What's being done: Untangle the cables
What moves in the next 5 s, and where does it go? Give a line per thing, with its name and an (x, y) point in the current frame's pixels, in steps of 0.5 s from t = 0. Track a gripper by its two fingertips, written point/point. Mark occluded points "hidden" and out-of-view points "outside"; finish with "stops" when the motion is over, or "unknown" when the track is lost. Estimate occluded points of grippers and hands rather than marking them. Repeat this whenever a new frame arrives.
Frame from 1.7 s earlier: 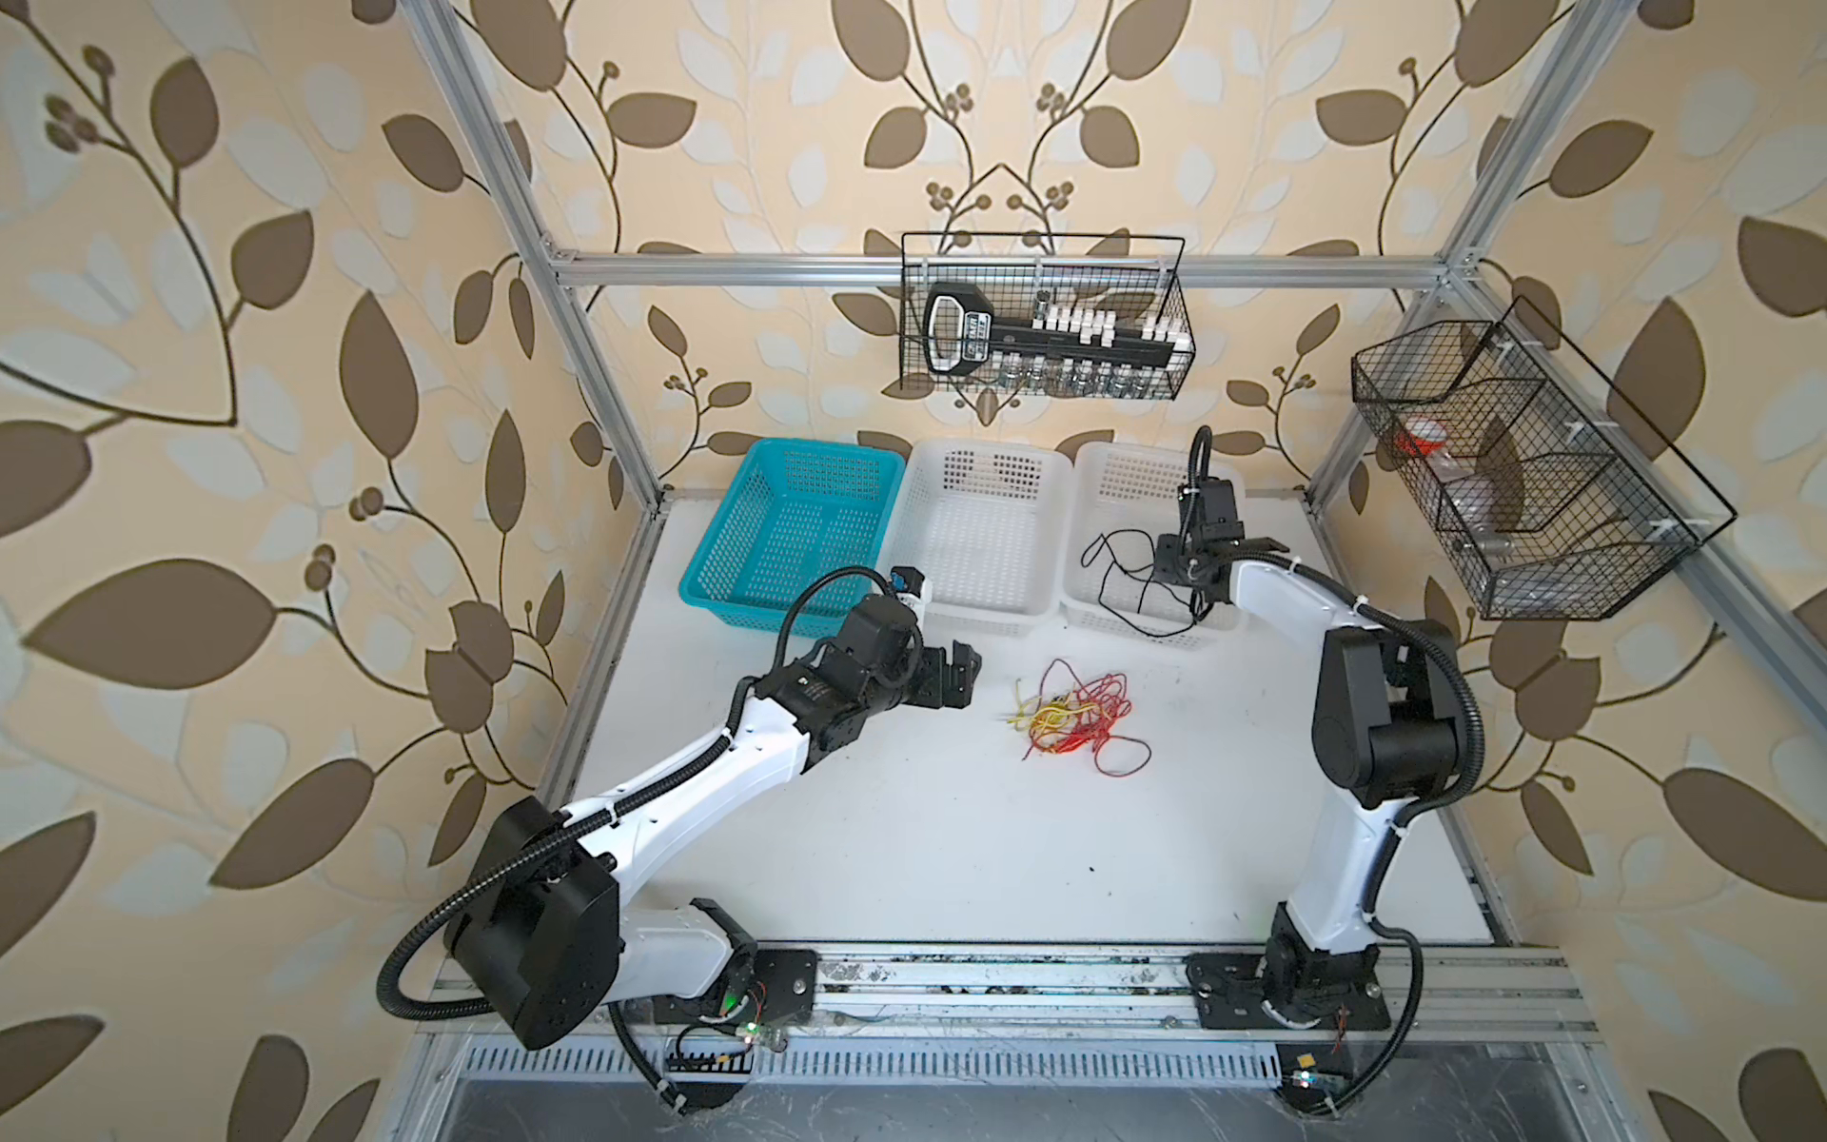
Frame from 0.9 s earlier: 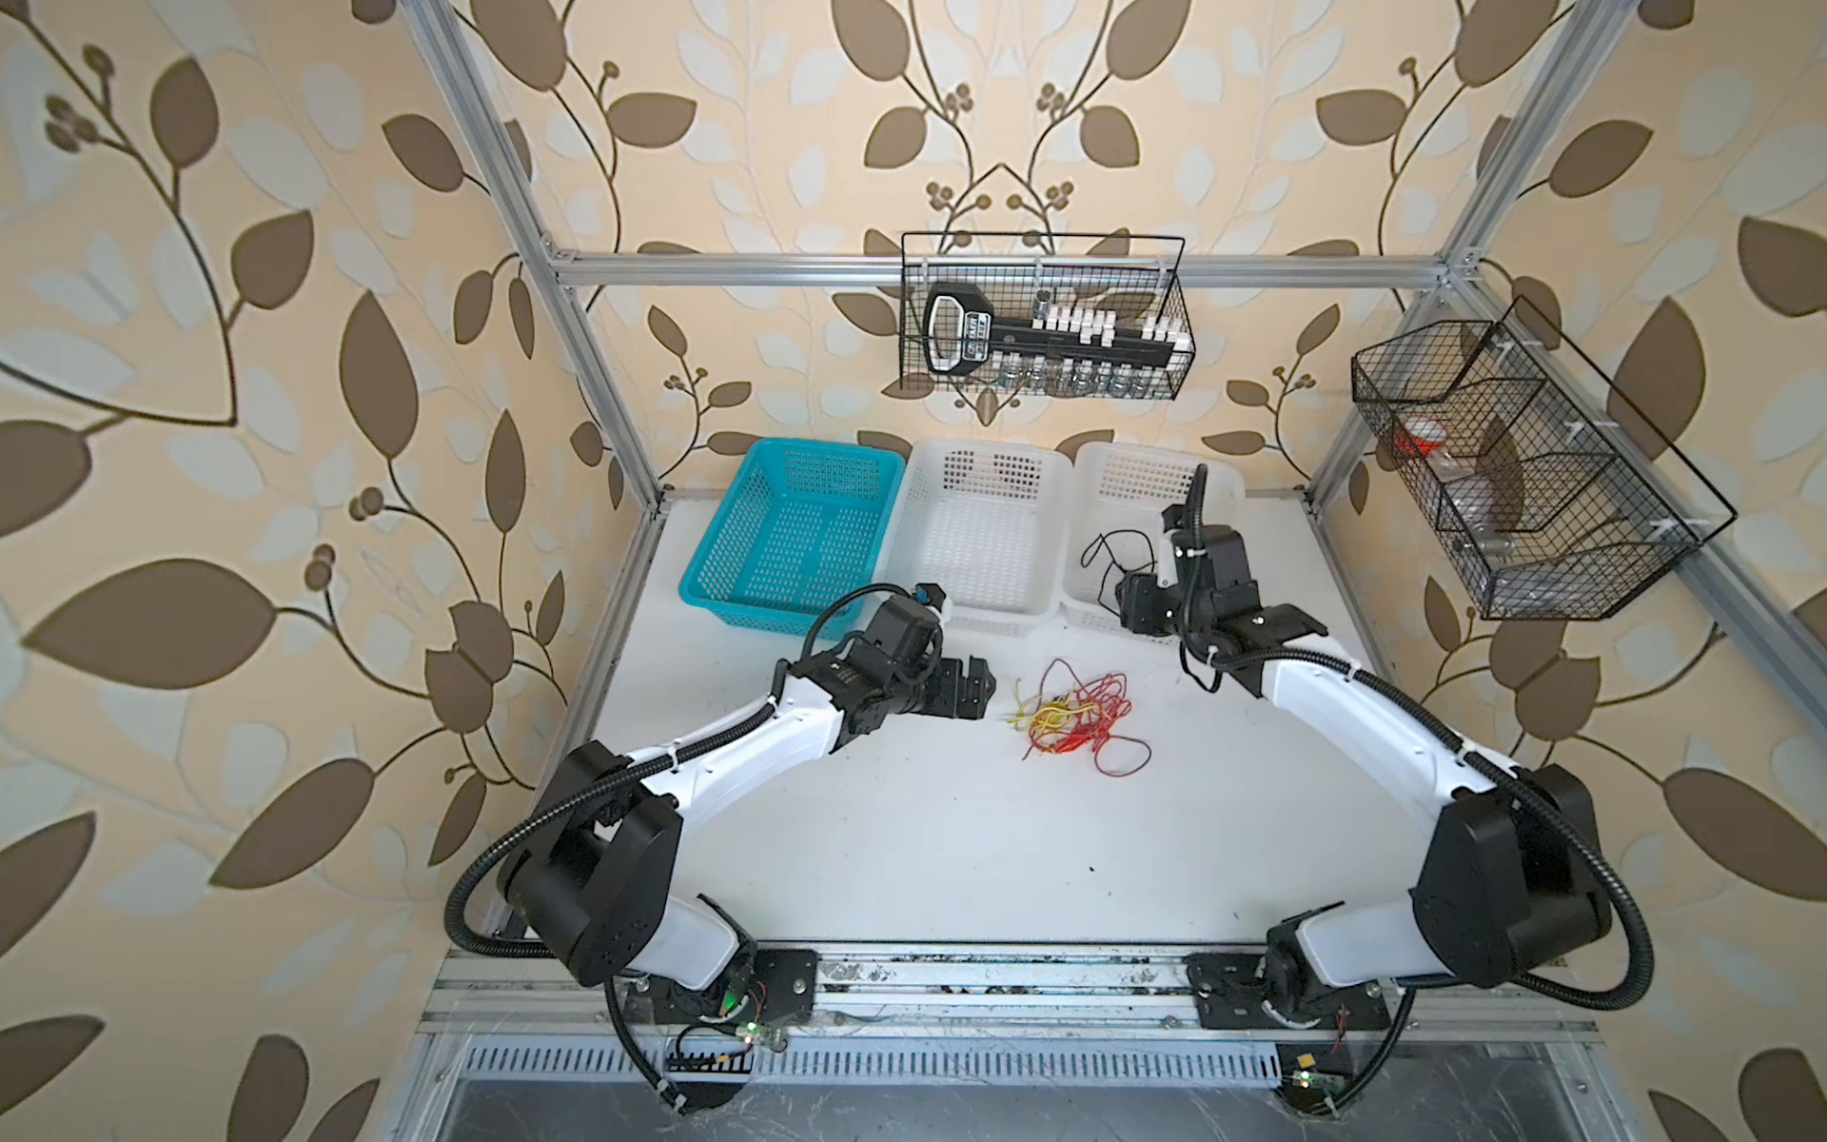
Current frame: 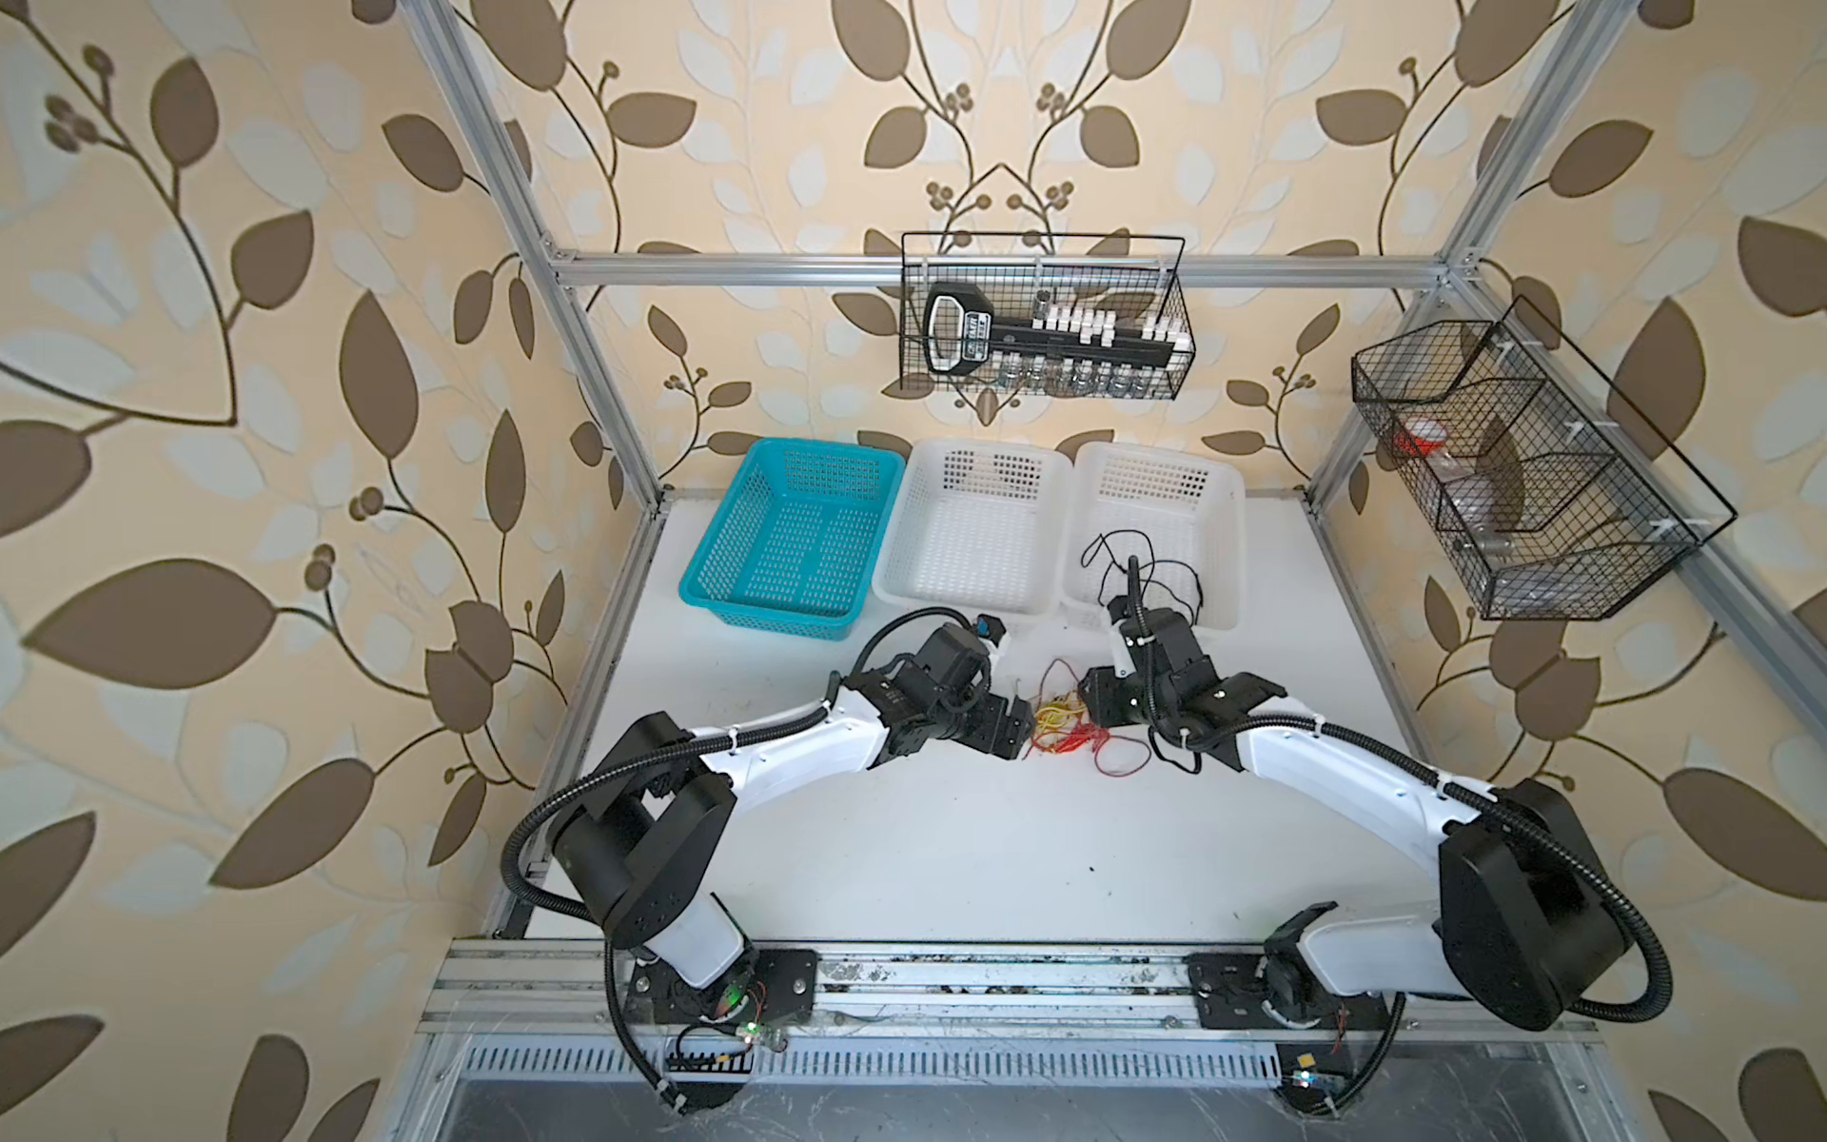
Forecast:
red cable: (1085, 719) (1085, 719) (1085, 719) (1085, 719) (1084, 718) (1080, 715) (1074, 712) (1070, 709) (1072, 695) (1078, 668) (1071, 672)
yellow cable: (1056, 717) (1060, 715) (1063, 713) (1064, 711) (1062, 709) (1056, 703) (1040, 702) (1029, 701) (1038, 690) (1080, 654) (1074, 657)
yellow cable: (1056, 717) (1063, 715) (1069, 713) (1069, 712) (1068, 710) (1062, 705) (1046, 705) (1034, 704) (1040, 694) (1077, 662) (1072, 665)
left gripper: (1031, 717)/(1019, 754) (1045, 708)/(1030, 743) (1053, 706)/(1036, 739) (1052, 712)/(1036, 741) (1051, 713)/(1039, 734) (1047, 709)/(1038, 723) (1029, 710)/(1022, 722) (1016, 711)/(1011, 722) (1008, 711)/(1003, 723) (974, 713)/(968, 724) (966, 706)/(961, 718)
right gripper: (1082, 682)/(1093, 722) (1091, 684)/(1100, 724) (1095, 685)/(1105, 725) (1093, 685)/(1105, 725) (1094, 689)/(1104, 723) (1098, 698)/(1102, 716) (1127, 698)/(1128, 712) (1152, 693)/(1151, 707) (1183, 670)/(1180, 683) (1244, 632)/(1241, 644) (1229, 639)/(1227, 653)

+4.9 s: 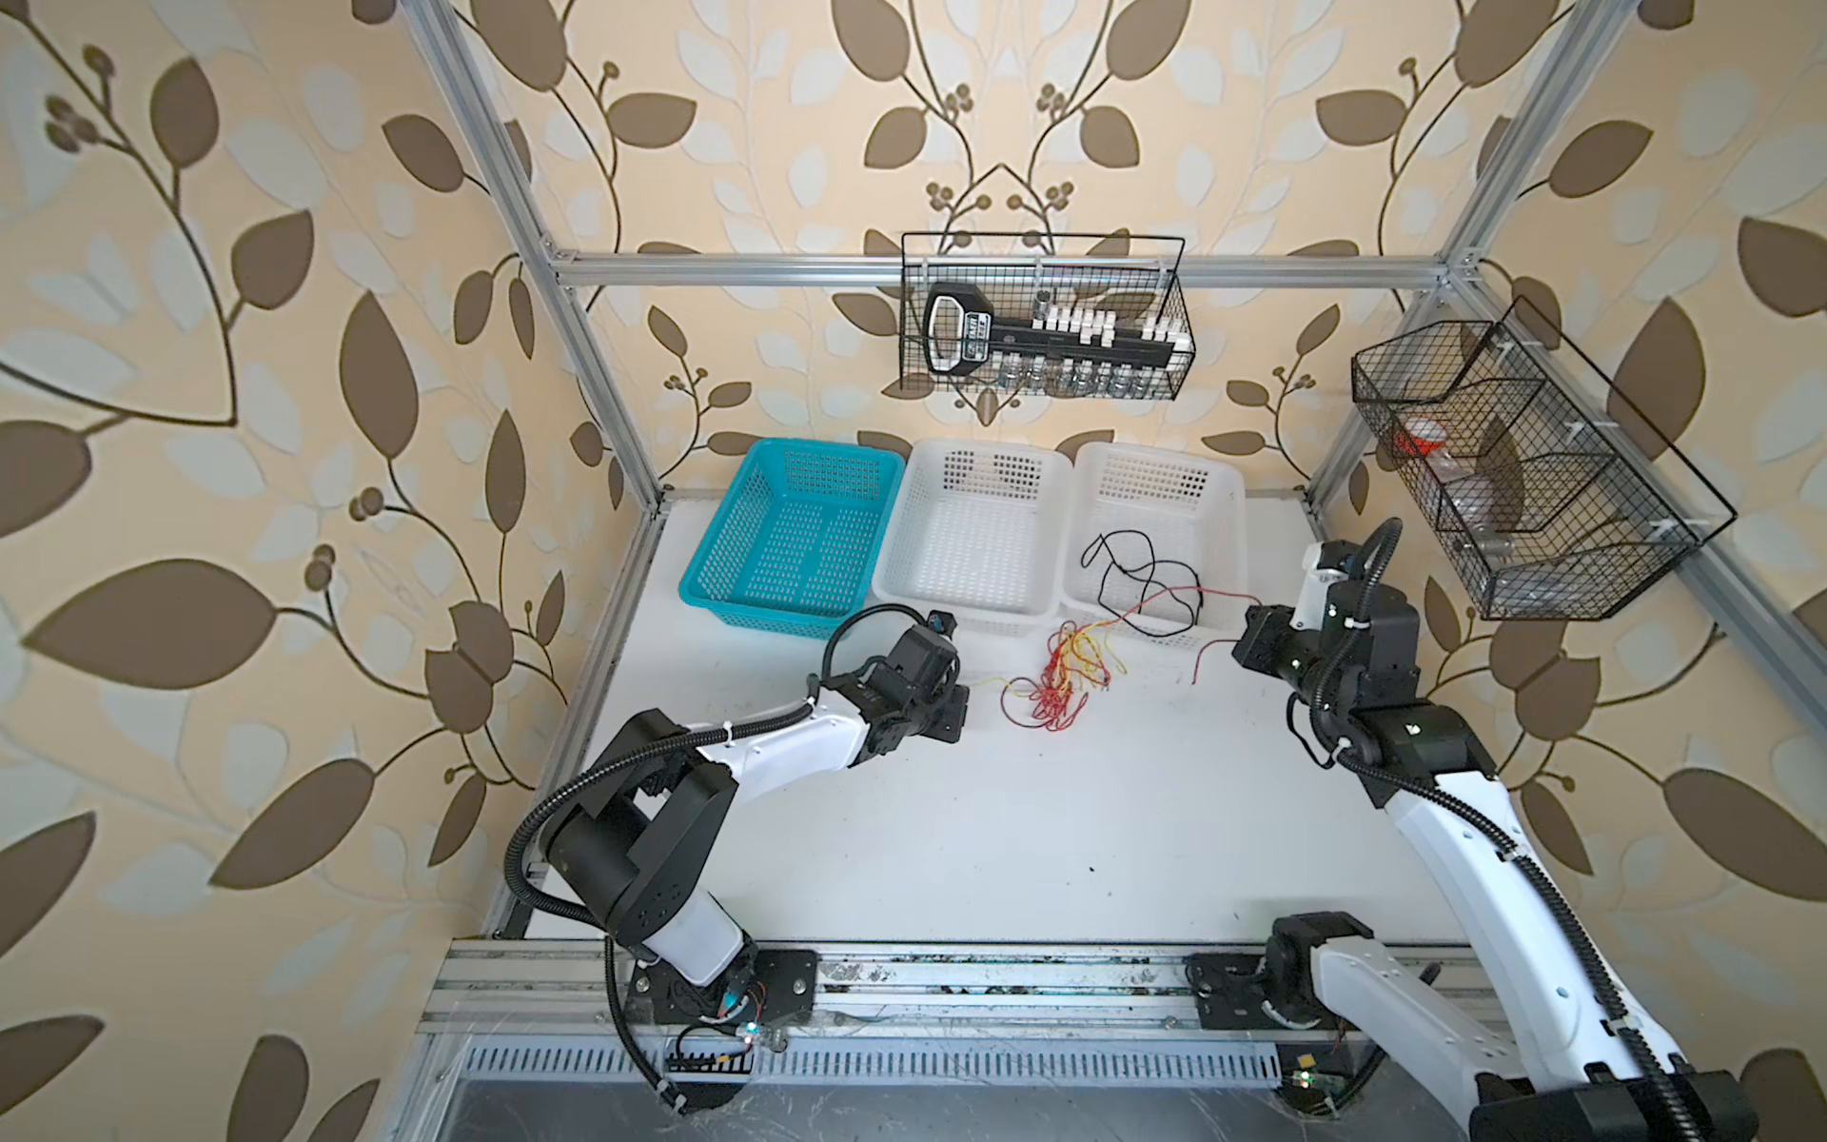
red cable: (1076, 668) (1051, 689) (1028, 702) (1022, 705) (1013, 708) (1029, 691) (1040, 677) (1032, 681) (1027, 683) (1019, 679) (982, 677)
yellow cable: (1082, 654) (1044, 668) (1013, 679) (1013, 679) (1008, 677) (1014, 653) (1017, 633) (1009, 631) (1028, 621) (1116, 600) (1188, 602)
yellow cable: (1079, 662) (1044, 677) (1016, 688) (1016, 688) (1011, 685) (1026, 674) (1036, 666) (1025, 669) (1020, 673) (1011, 677) (982, 677)
left gripper: (965, 708)/(959, 719) (973, 699)/(967, 710) (979, 691)/(973, 702) (985, 688)/(979, 699) (985, 685)/(979, 697) (996, 687)/(985, 709) (1008, 685)/(993, 717) (1011, 674)/(997, 704) (1000, 673)/(992, 691) (988, 671)/(982, 682) (948, 674)/(945, 685)
right gripper: (1239, 637)/(1236, 648) (1190, 649)/(1190, 675) (1142, 660)/(1148, 699) (1045, 679)/(1073, 717) (1019, 674)/(1045, 714) (1038, 652)/(1053, 676) (1051, 635)/(1056, 645) (1040, 638)/(1045, 646) (1067, 634)/(1073, 642) (1156, 622)/(1159, 631) (1222, 628)/(1225, 637)

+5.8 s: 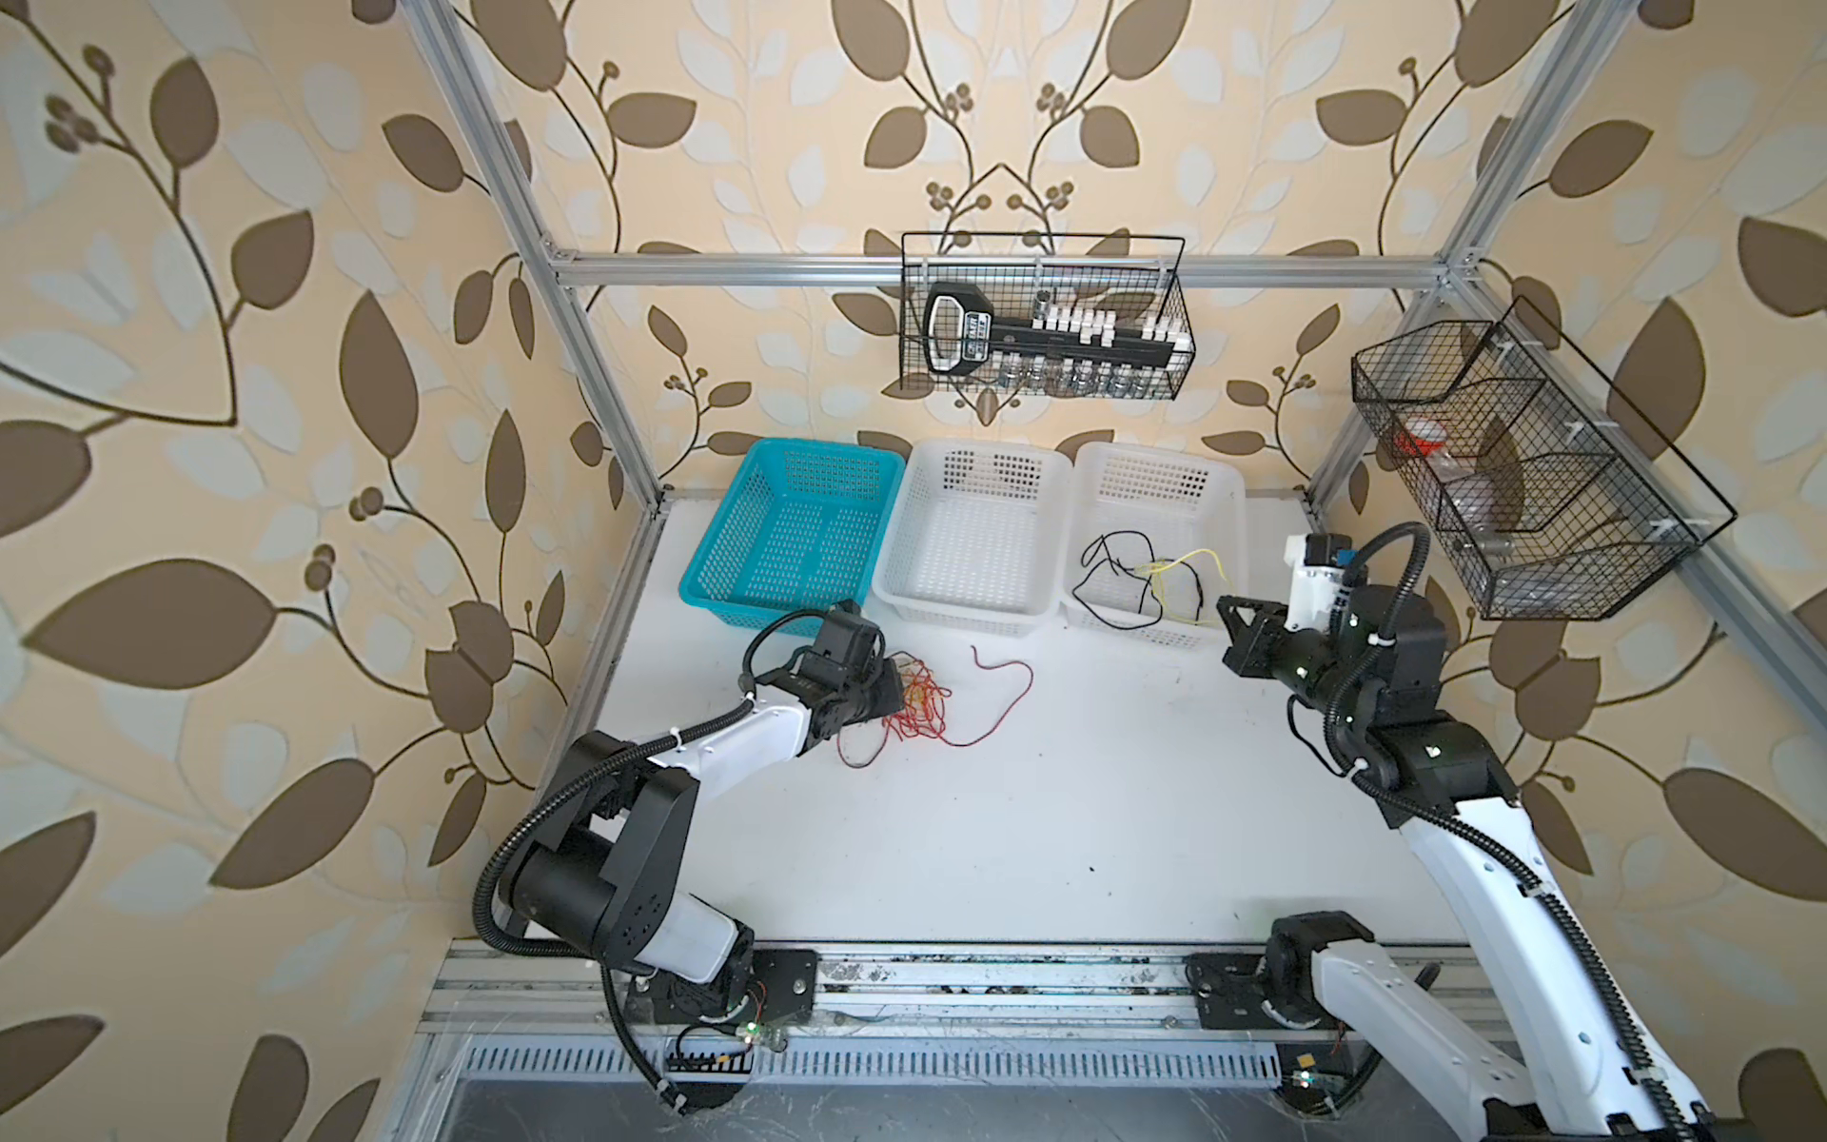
red cable: (925, 705) (946, 705) (952, 705) (954, 705) (956, 705) (972, 709) (987, 713) stops
yellow cable: (1179, 577) (1086, 534) (1042, 533) (1009, 542) (976, 551) stops
yellow cable: (916, 694) (938, 689) (944, 688) (946, 688) (948, 688) (966, 688) (984, 688) (990, 684) stops
left gripper: (899, 688)/(896, 699) (916, 683)/(913, 695) (922, 682)/(919, 693) (925, 681)/(922, 692) (928, 679)/(925, 691) (945, 679)/(940, 691) (961, 679)/(956, 691) stops
right gripper: (1216, 602)/(1219, 611) (1123, 545)/(1126, 554) (1077, 540)/(1080, 551) (1042, 549)/(1045, 563) (1008, 557)/(1011, 574) (1006, 593)/(1020, 618) (1005, 629)/(1029, 662) stops

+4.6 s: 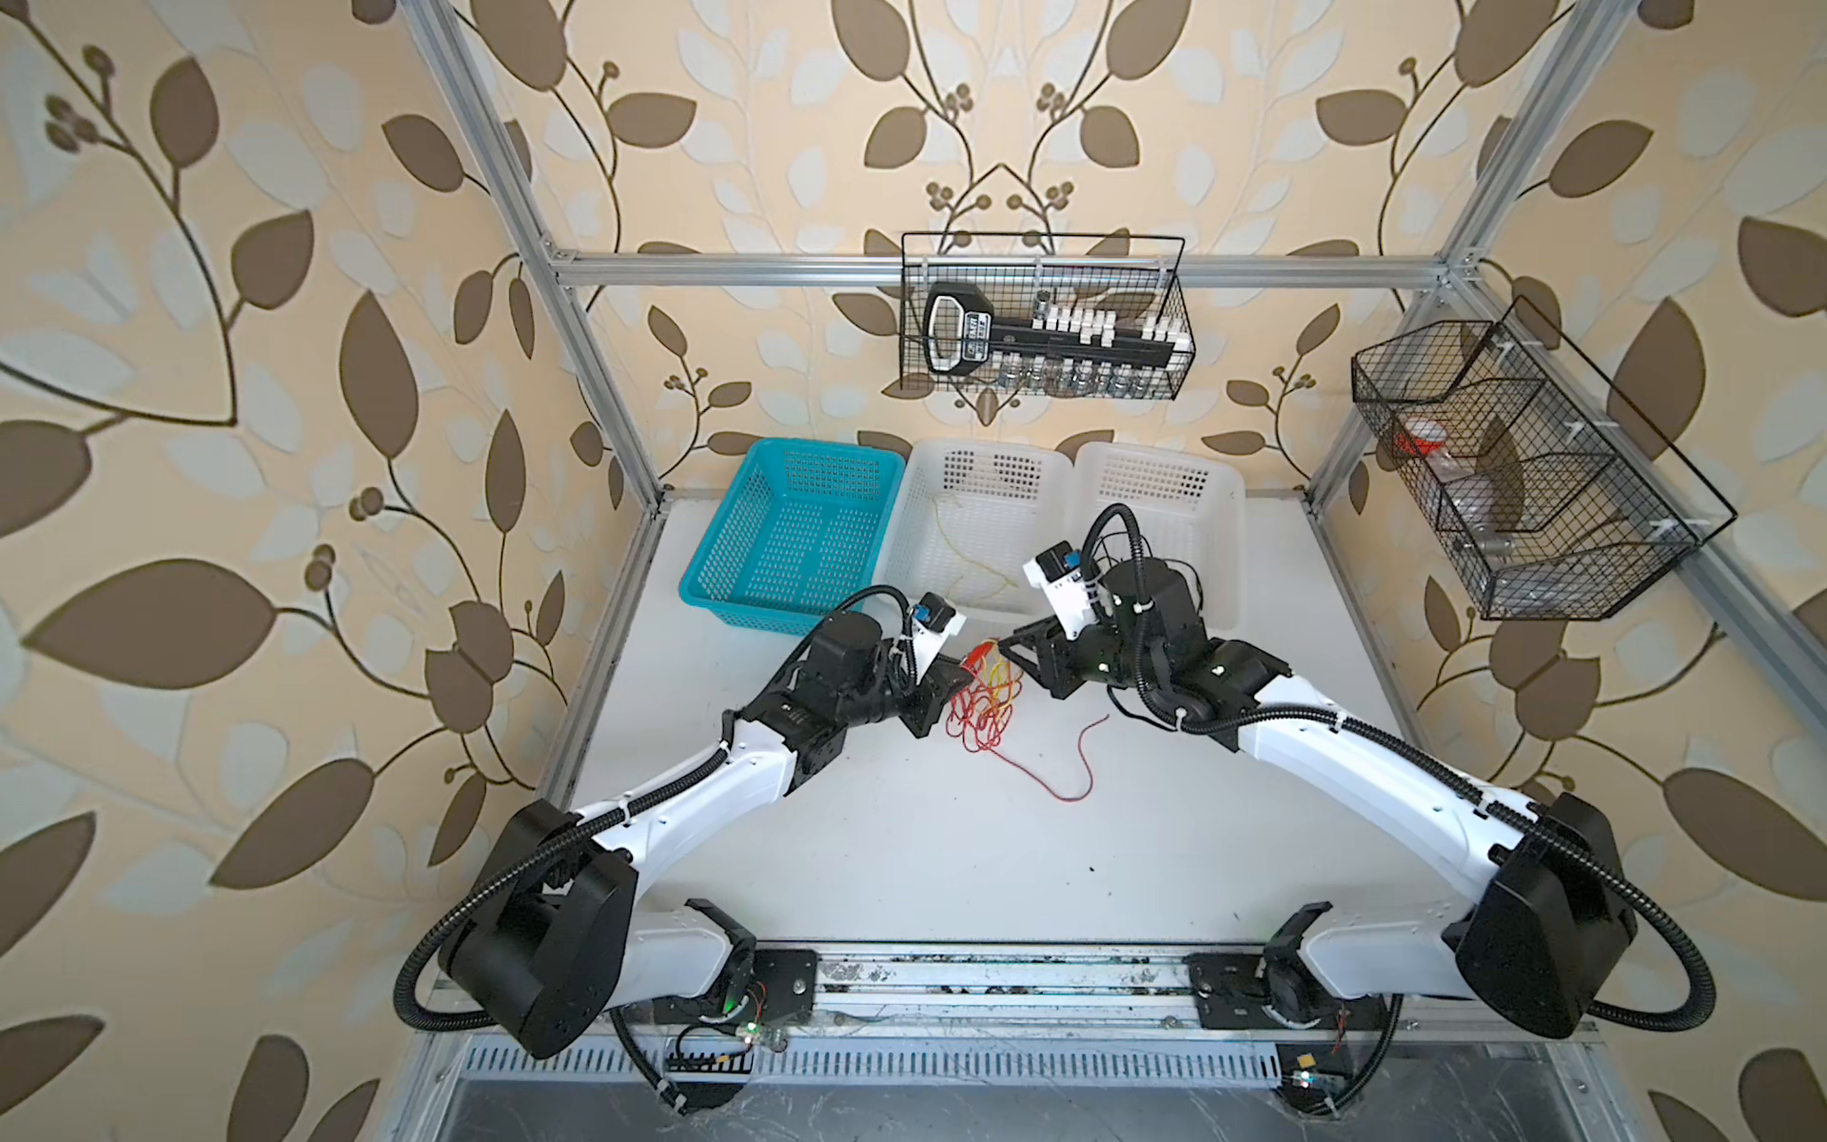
red cable: (993, 714) (993, 715) (993, 716) (990, 714) (987, 714) (984, 717) (983, 718) (990, 710) (990, 698) (942, 719) (939, 718)
yellow cable: (996, 674) (996, 672) (996, 671) (993, 668) (990, 669) (988, 675) (997, 675) (1049, 653) (1077, 637) (951, 682) (950, 684)
left gripper: (968, 671)/(962, 679) (968, 670)/(962, 678) (968, 668)/(962, 677) (965, 668)/(959, 677) (964, 668)/(959, 677) (962, 669)/(956, 677) (957, 673)/(951, 681) (944, 682)/(939, 690) (923, 694)/(920, 703) (899, 708)/(896, 719) (895, 708)/(892, 719)
right gripper: (999, 645)/(1022, 668) (1012, 637)/(1035, 663) (1025, 630)/(1048, 658) (1021, 648)/(1042, 671) (1003, 657)/(1019, 673) (996, 660)/(1007, 670) (1005, 654)/(1013, 662) (1065, 629)/(1071, 638) (1139, 620)/(1144, 635) (1213, 605)/(1213, 640) (1119, 624)/(1126, 656)

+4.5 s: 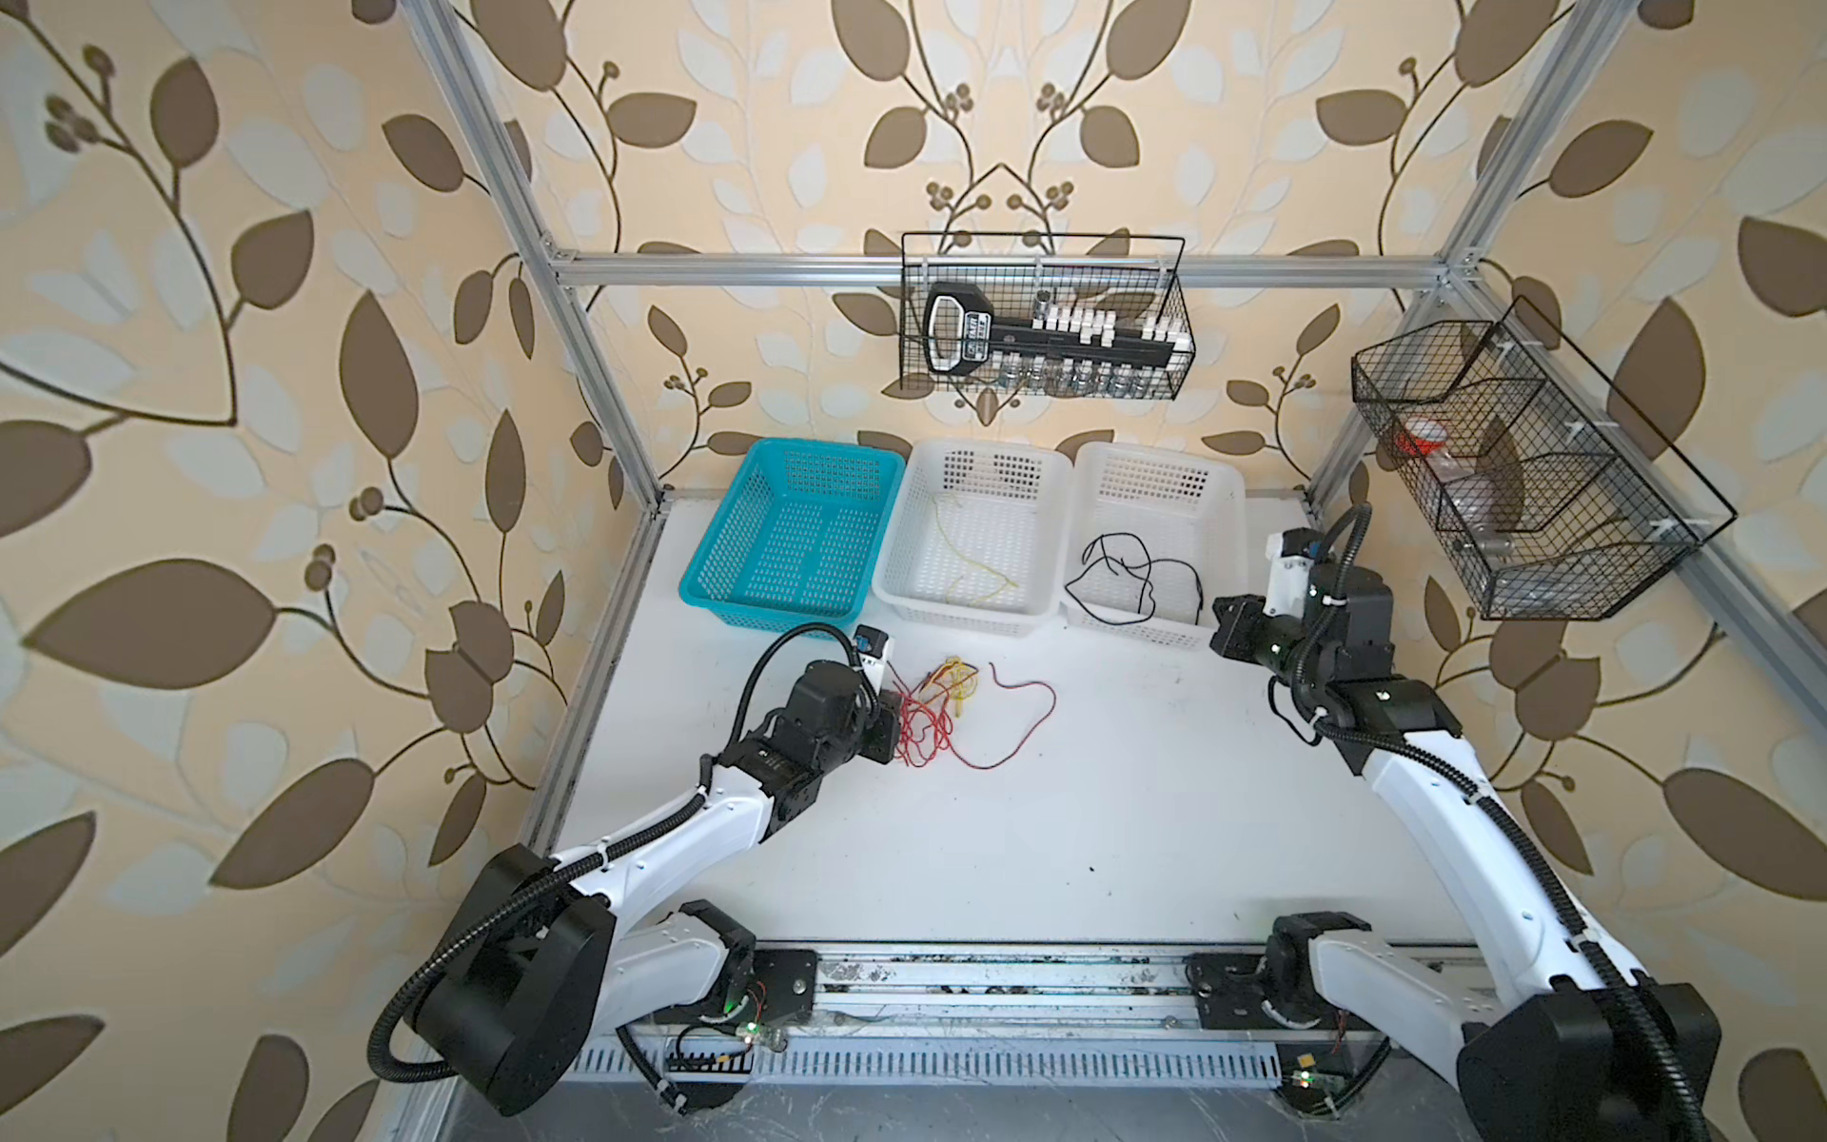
left gripper: (899, 708)/(896, 719) (895, 708)/(892, 719) (891, 708)/(888, 719) (888, 709)/(885, 720) (887, 711)/(884, 722) (885, 707)/(882, 728) (892, 689)/(889, 726) (924, 648)/(923, 687) (943, 658)/(937, 694) (949, 665)/(943, 691) (955, 665)/(950, 678)
right gripper: (1213, 605)/(1213, 640) (1119, 624)/(1126, 656) (1024, 642)/(1038, 672) (948, 658)/(969, 686) (945, 666)/(972, 692) (935, 669)/(968, 698) (939, 670)/(974, 699) (965, 664)/(1003, 697) (980, 660)/(1020, 700) (985, 664)/(1023, 703) (996, 665)/(1024, 701)

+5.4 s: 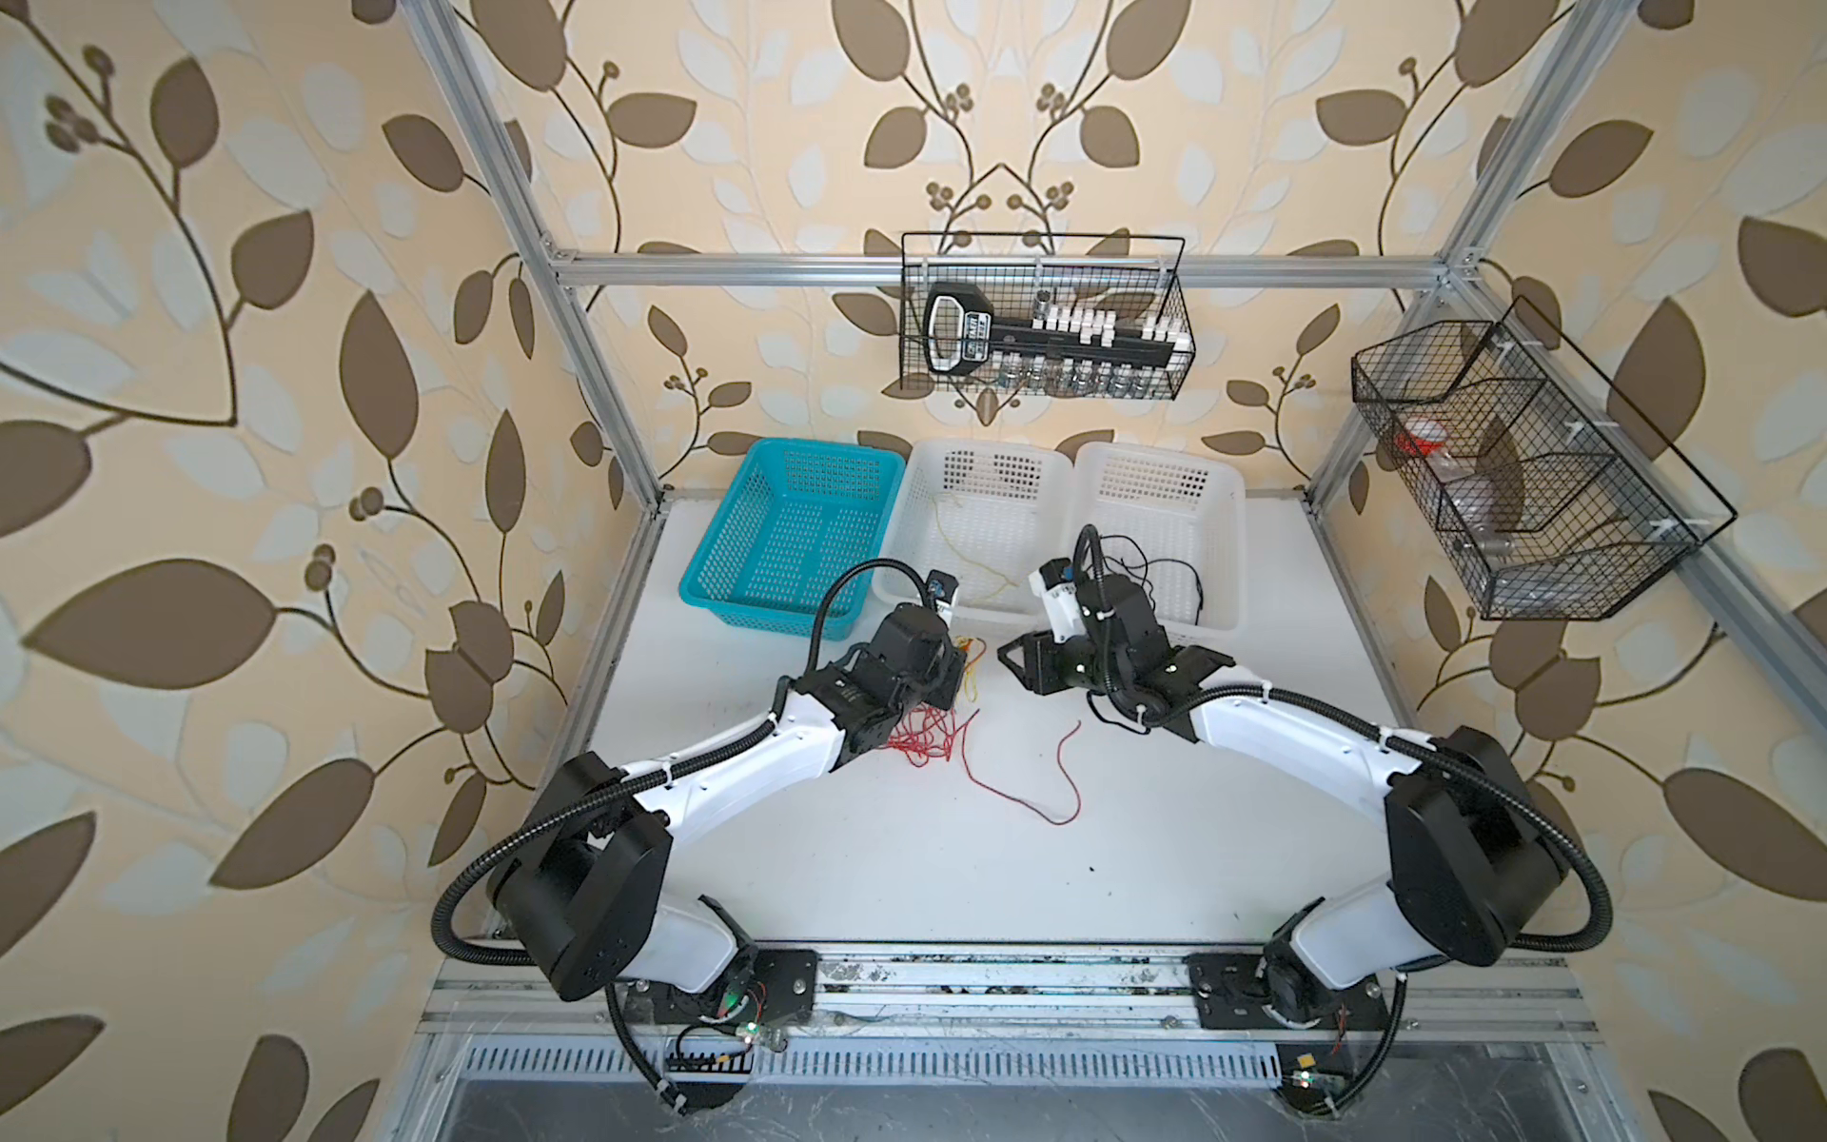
yellow cable: (965, 665) (962, 649) (962, 637) (962, 637) (957, 641) (940, 637) (920, 630) (904, 610) (922, 612) (956, 625) (964, 623)
left gripper: (962, 662)/(956, 674) (959, 656)/(954, 667) (959, 654)/(954, 663) (959, 654)/(954, 662) (957, 656)/(951, 665) (940, 643)/(936, 653) (920, 626)/(917, 637) (902, 606)/(901, 618) (916, 601)/(915, 611) (945, 602)/(942, 611) (950, 602)/(947, 611)
right gripper: (996, 651)/(1022, 685) (988, 626)/(1013, 657) (966, 612)/(989, 638) (962, 619)/(980, 639) (983, 634)/(991, 644) (1025, 656)/(1030, 666) (1073, 680)/(1076, 691) (1102, 687)/(1105, 701) (1056, 682)/(1072, 678) (973, 674)/(1011, 642) (948, 674)/(985, 640)

